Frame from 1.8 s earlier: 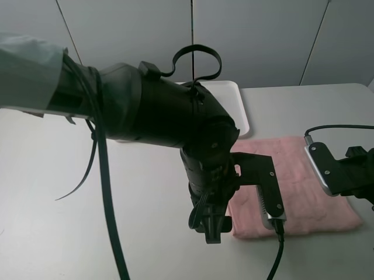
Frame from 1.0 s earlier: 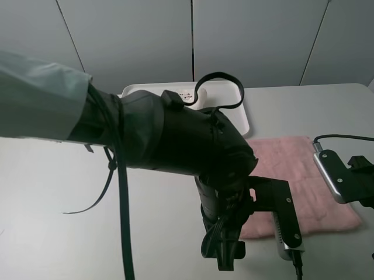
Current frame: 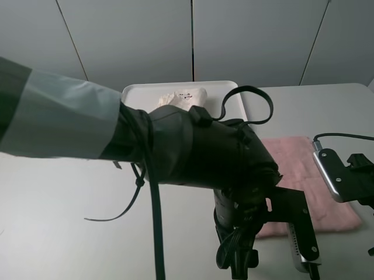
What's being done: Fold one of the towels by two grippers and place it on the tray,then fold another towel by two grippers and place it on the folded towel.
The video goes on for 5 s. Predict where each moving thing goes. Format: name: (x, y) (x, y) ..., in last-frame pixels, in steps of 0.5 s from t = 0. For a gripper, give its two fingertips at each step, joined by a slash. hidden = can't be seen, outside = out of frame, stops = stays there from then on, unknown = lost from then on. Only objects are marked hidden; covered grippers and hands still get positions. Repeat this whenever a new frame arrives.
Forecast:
left gripper: (240, 264)/(237, 226) (241, 264)/(239, 227) (242, 265)/(240, 228) (242, 265)/(239, 228) (241, 265)/(239, 228) (241, 265)/(239, 228) (242, 263)/(239, 226) (244, 261)/(241, 224) (246, 261)/(243, 225) (244, 257)/(242, 225) (242, 251)/(241, 226)
right gripper: (368, 252)/(373, 215) (367, 249)/(372, 213) (365, 248)/(370, 213) (361, 252)/(365, 216) (357, 254)/(359, 218) (341, 227)/(342, 215) (335, 217)/(336, 213) stops

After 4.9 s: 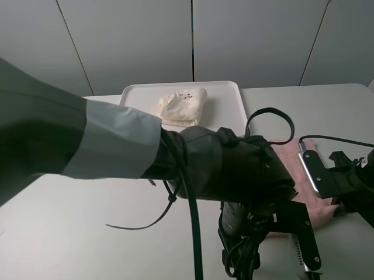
pink towel: (282, 187) (283, 186) (283, 186) (286, 189) (289, 194) (292, 197) (290, 195) (288, 194) (286, 192) (283, 191) (281, 189)
left gripper: (242, 254)/(241, 225) (242, 244)/(241, 227) (241, 235)/(241, 229) (243, 229)/(243, 226) (246, 225)/(246, 222) (248, 221)/(248, 218) (245, 218)/(247, 215) (243, 216)/(246, 213) (240, 213)/(245, 211) (238, 210)/(244, 209) (235, 207)/(243, 206)
right gripper: (334, 216)/(335, 212) (334, 216)/(335, 212) (334, 216)/(335, 212) (335, 221)/(336, 217) (336, 228)/(337, 224) (336, 233)/(338, 228) (333, 229)/(334, 224) (329, 225)/(330, 220) (326, 221)/(326, 216) (322, 217)/(322, 212) (318, 213)/(318, 208)

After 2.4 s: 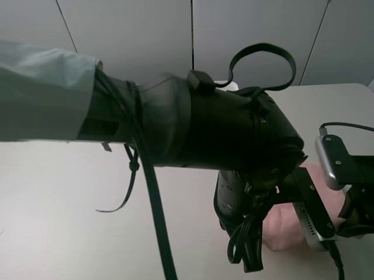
pink towel: (292, 197) (290, 196) (288, 194) (286, 192) (284, 191) (282, 189) (280, 188) (278, 186) (276, 185) (274, 183) (271, 181)
left gripper: (248, 222)/(248, 218) (246, 219)/(247, 216) (243, 216)/(246, 214) (241, 213)/(245, 211) (238, 210)/(244, 209) (236, 208)/(243, 207) (233, 205)/(242, 204) (231, 202)/(241, 202) (228, 199)/(240, 200) (226, 196)/(239, 198) (223, 194)/(238, 195)
right gripper: (337, 234)/(338, 229) (334, 230)/(334, 225) (330, 226)/(331, 221) (326, 222)/(327, 217) (323, 218)/(323, 213) (319, 214)/(319, 209) (315, 209)/(315, 204) (312, 205)/(311, 200) (308, 201)/(307, 196) (305, 197)/(304, 192) (301, 193)/(300, 188)

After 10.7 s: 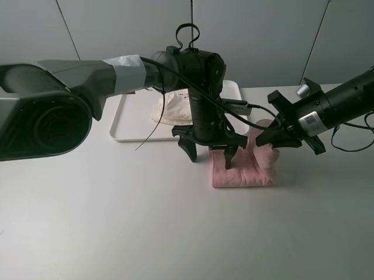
pink towel: (248, 163) (243, 162) (239, 160) (234, 159) (228, 159) (240, 160) (251, 162) stops
left gripper: (194, 162)/(227, 169) (189, 150)/(223, 155) (184, 139)/(218, 141) (180, 130)/(215, 131) (179, 124)/(213, 125) (176, 122)/(210, 124) (174, 123)/(208, 125) (175, 134)/(208, 139) (176, 145)/(209, 152) (173, 148)/(206, 155) (170, 150)/(203, 157)
right gripper: (259, 146)/(255, 141) (255, 146)/(252, 140) (251, 146)/(248, 140) (243, 145)/(237, 137) (231, 144)/(217, 130) (249, 138)/(233, 126) (272, 135)/(254, 125) (304, 144)/(276, 135) (326, 151)/(290, 145) (323, 155)/(289, 150) (320, 158)/(287, 154)

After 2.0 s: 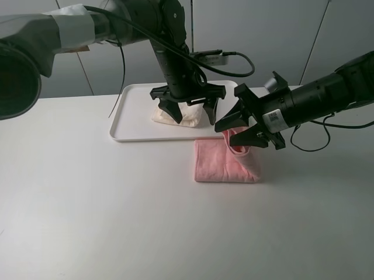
pink towel: (228, 159) (241, 160) (251, 162) stops
left gripper: (179, 123)/(213, 125) (176, 122)/(210, 124) (174, 124)/(208, 126) (175, 135)/(208, 140) (176, 145)/(209, 152) (173, 148)/(206, 155) (170, 151)/(203, 158) (168, 153)/(200, 160) stops
right gripper: (230, 143)/(215, 129) (251, 138)/(235, 126) (274, 136)/(255, 126) (307, 144)/(278, 136) (326, 151)/(290, 146) (323, 155)/(289, 150) (320, 159)/(287, 155) (316, 163)/(285, 160) (307, 169)/(279, 167) (291, 165)/(286, 166) (290, 159)/(285, 160)

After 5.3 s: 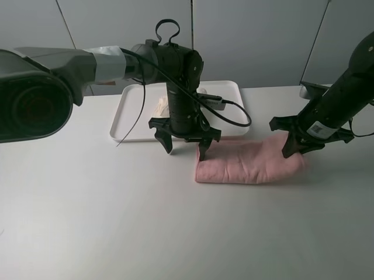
pink towel: (250, 160) (239, 160) (227, 159) (224, 160) (221, 162) stops
left gripper: (169, 153)/(201, 160) (169, 153)/(201, 160) (169, 153)/(201, 160) (169, 153)/(201, 160) (167, 149)/(199, 157) (164, 134)/(196, 140) (160, 111)/(193, 113) stops
right gripper: (289, 155)/(284, 157) (263, 150)/(259, 149) (237, 145)/(233, 142) (226, 149)/(222, 145) (224, 154)/(214, 146) (223, 157)/(208, 145) (224, 156)/(205, 142) (251, 154)/(225, 145) (262, 162)/(233, 153) (250, 165)/(230, 159) (236, 162)/(230, 162)

